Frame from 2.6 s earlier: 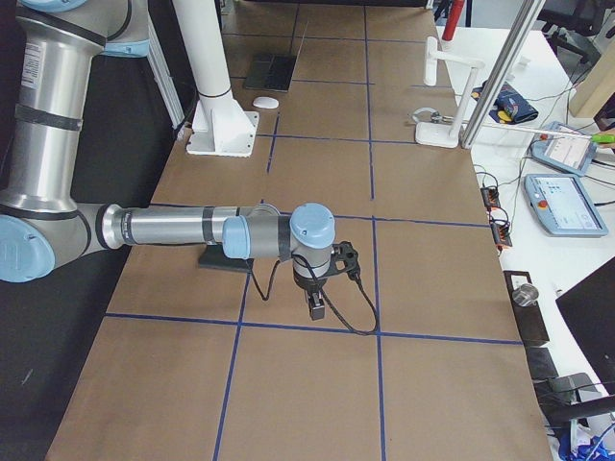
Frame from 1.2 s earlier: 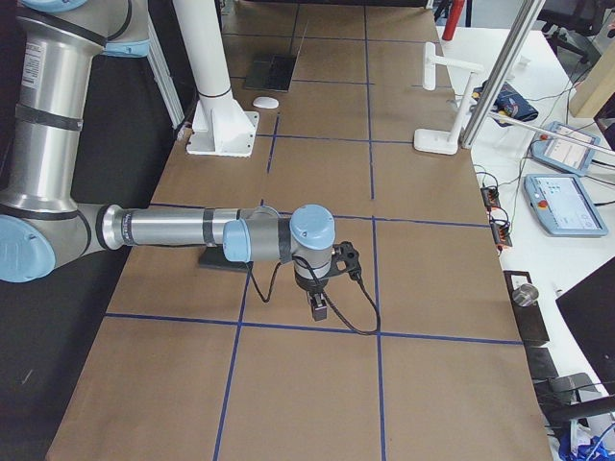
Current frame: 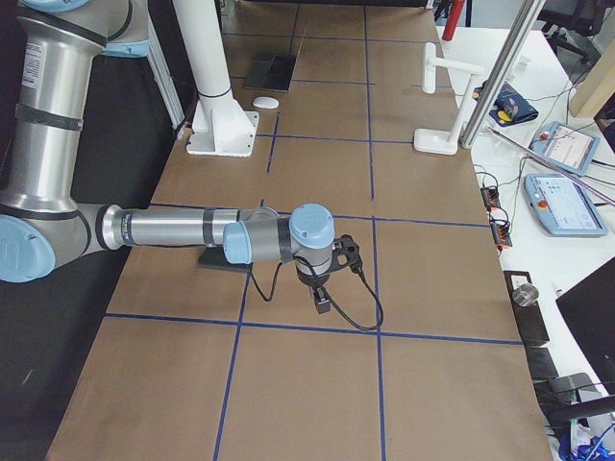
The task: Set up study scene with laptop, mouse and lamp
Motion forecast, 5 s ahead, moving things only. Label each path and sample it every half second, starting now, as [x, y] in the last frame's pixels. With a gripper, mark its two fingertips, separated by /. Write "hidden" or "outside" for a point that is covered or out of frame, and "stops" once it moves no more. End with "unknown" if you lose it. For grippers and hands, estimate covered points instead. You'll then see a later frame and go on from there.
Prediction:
grey laptop: [276, 66] [276, 66] [276, 66] [276, 66] [276, 66] [291, 66] [307, 66] [324, 70] [345, 96] [364, 117] [366, 120]
robot's left gripper: outside [307, 3]/[321, 9] [299, 17]/[314, 24] [299, 22]/[315, 28] [299, 27]/[313, 33] [300, 33]/[306, 36] [308, 36]/[309, 37] [340, 40]/[342, 40] [370, 55]/[372, 55] [381, 76]/[382, 76] [382, 86]/[384, 85]

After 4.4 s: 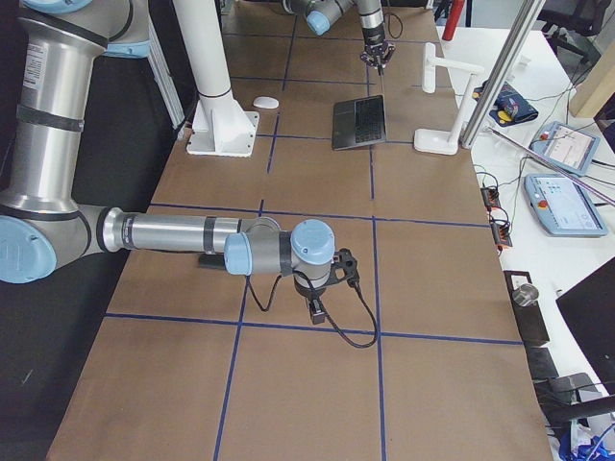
black mouse pad: [226, 255] [226, 255] [226, 255] [226, 255] [226, 255] [226, 255] [226, 255] [227, 251] [230, 245] [237, 236] [270, 211]
robot's left gripper: [379, 72]/[381, 72] [383, 85]/[384, 85] [369, 82]/[383, 78] [340, 66]/[360, 63] [334, 64]/[353, 62] [334, 64]/[353, 62] [334, 63]/[352, 61] [332, 60]/[351, 58] stops
robot's right gripper: [305, 284]/[314, 316] [305, 284]/[314, 316] [306, 283]/[315, 314] [312, 265]/[319, 295] [305, 242]/[303, 270] [276, 242]/[266, 268] [254, 255]/[244, 280] [247, 258]/[239, 278] [244, 257]/[243, 260] [258, 230]/[258, 231] [310, 185]/[310, 185]

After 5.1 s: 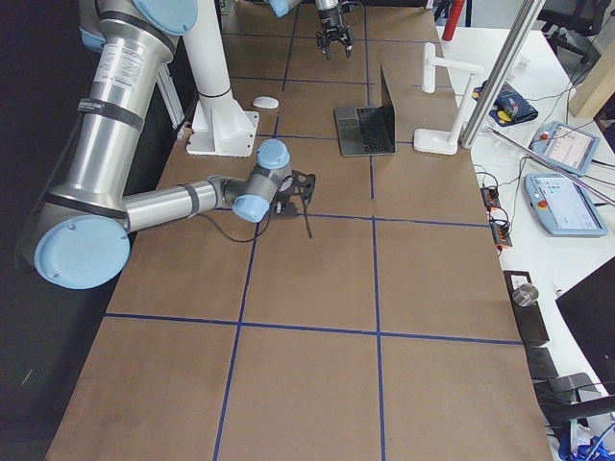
black mouse pad: [277, 206] [327, 195] [376, 184] [385, 192] stops
white computer mouse: [266, 103] [266, 103] [266, 103] [266, 103] [266, 103] [266, 103] [266, 103] [267, 102] [269, 101] [272, 100] [281, 100]
robot's left gripper: [330, 58]/[348, 57] [330, 59]/[348, 57] [330, 57]/[348, 55] [329, 57]/[348, 55] [316, 63]/[333, 66] [283, 67]/[288, 79] [265, 79]/[262, 91] [263, 92]/[259, 104] [263, 95]/[259, 106] [264, 97]/[261, 105] [278, 96]/[276, 102]
robot's right gripper: [324, 172]/[324, 172] [373, 142]/[373, 143] [393, 172]/[393, 172] [398, 159]/[401, 173] [387, 162]/[391, 182] [376, 162]/[378, 183] [368, 161]/[369, 184] [365, 159]/[366, 183] stops

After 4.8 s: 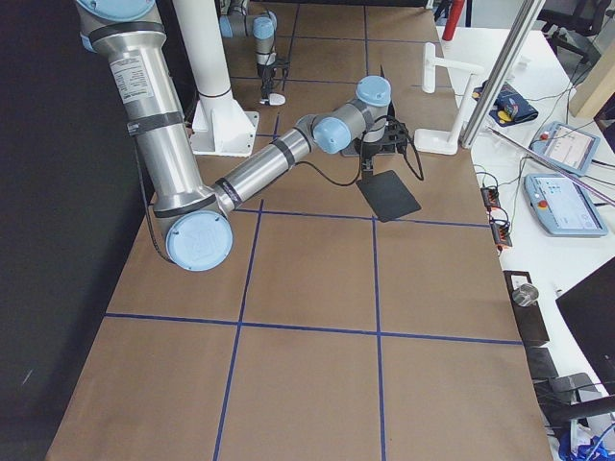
white computer mouse: [273, 99] [291, 102] hidden hidden [374, 162] [376, 167] [379, 174] [382, 181] stops
robot's left gripper: [269, 96]/[267, 103] [288, 101]/[286, 107] [307, 123]/[306, 129] [341, 145]/[341, 153] [371, 157]/[373, 166] [380, 155]/[382, 167] [388, 146]/[392, 157] [376, 115]/[379, 124] [359, 64]/[356, 73] [355, 25]/[347, 35] outside/[343, 1]
robot's right gripper: [364, 159]/[365, 182] [356, 162]/[357, 186] [354, 166]/[354, 190] [354, 167]/[354, 191] [355, 169]/[355, 193] [355, 171]/[355, 195] [354, 164]/[354, 188] [350, 169]/[348, 193] [342, 184]/[338, 210] [330, 213]/[328, 241] [314, 238]/[313, 268]

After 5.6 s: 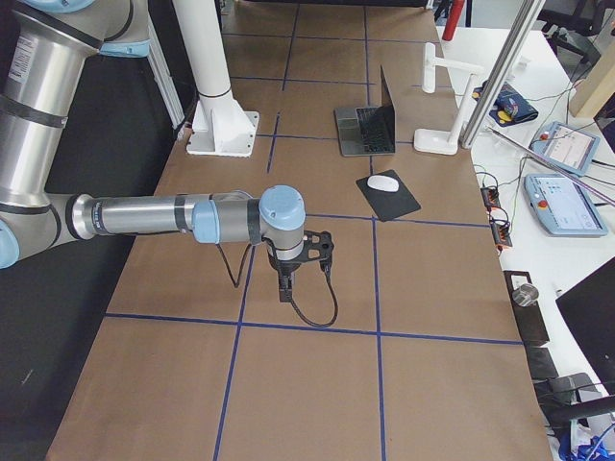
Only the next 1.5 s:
robot's right gripper: [289, 264]/[288, 295] [292, 264]/[292, 296] [309, 264]/[311, 295] [309, 272]/[310, 303]

